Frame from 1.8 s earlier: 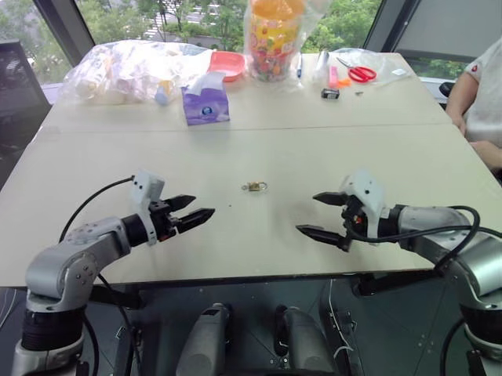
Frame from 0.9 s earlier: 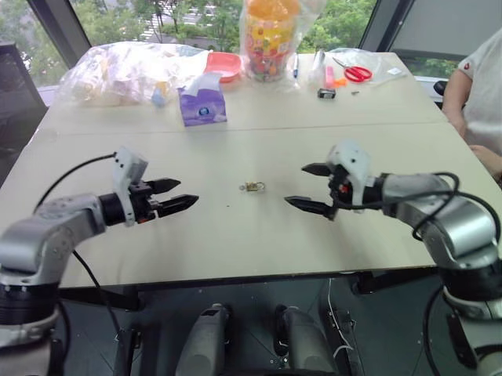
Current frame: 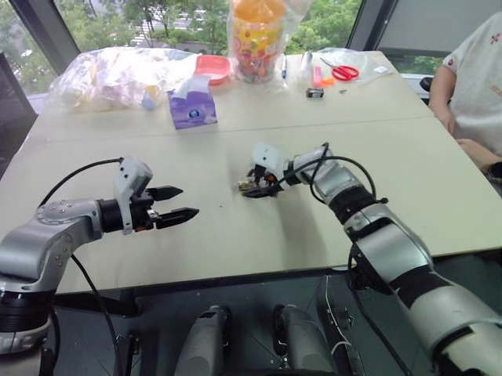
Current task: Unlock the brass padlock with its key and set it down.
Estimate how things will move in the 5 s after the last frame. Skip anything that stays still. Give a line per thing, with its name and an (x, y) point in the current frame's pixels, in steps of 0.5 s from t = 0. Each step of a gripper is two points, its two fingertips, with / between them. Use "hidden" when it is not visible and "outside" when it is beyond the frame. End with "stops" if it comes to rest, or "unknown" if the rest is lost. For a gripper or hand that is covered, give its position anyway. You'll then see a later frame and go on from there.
brass padlock: (249, 185) (246, 169) (246, 156) (246, 151) (246, 152) (245, 151) (245, 151) stops
small silver key: (238, 186) (235, 168) (232, 154) (232, 149) (232, 149) (231, 148) (231, 149) stops
left gripper: (184, 191)/(200, 210) (188, 172)/(205, 186) (219, 153)/(226, 160) (231, 145)/(233, 148) (231, 145)/(234, 149) (229, 146)/(234, 149) (226, 145)/(230, 150) (222, 145)/(226, 151) (227, 146)/(230, 150) (232, 149)/(233, 152) (234, 150)/(235, 154)
right gripper: (246, 175)/(241, 193) (243, 164)/(240, 173) (241, 149)/(239, 161) stops

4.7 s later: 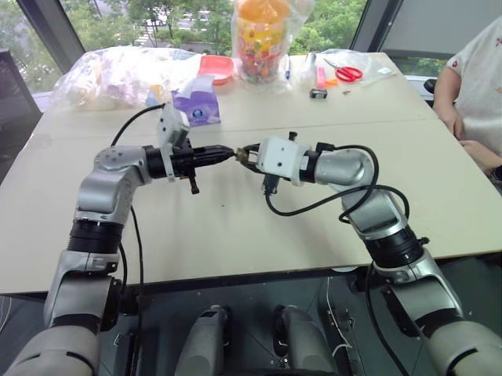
brass padlock: (246, 156) (245, 154) (244, 152) (246, 151) (245, 151) (243, 149) (242, 147) (242, 143) (246, 143) (245, 148) (248, 157)
left gripper: (234, 151)/(235, 154) (234, 149)/(235, 153) (234, 147)/(235, 152) (237, 146)/(239, 152) (237, 146)/(240, 152) (237, 146)/(240, 151) (238, 146)/(242, 151) (238, 141)/(242, 147) (242, 139)/(247, 146) (241, 145)/(246, 152) (244, 152)/(249, 160)
right gripper: (242, 148)/(240, 161) (241, 146)/(239, 159) (239, 143)/(238, 157) (242, 143)/(240, 156) (241, 143)/(240, 156) (238, 142)/(237, 156) (244, 136)/(239, 154) (276, 110)/(252, 150) (282, 105)/(253, 139) (275, 120)/(249, 153) (273, 131)/(250, 157)

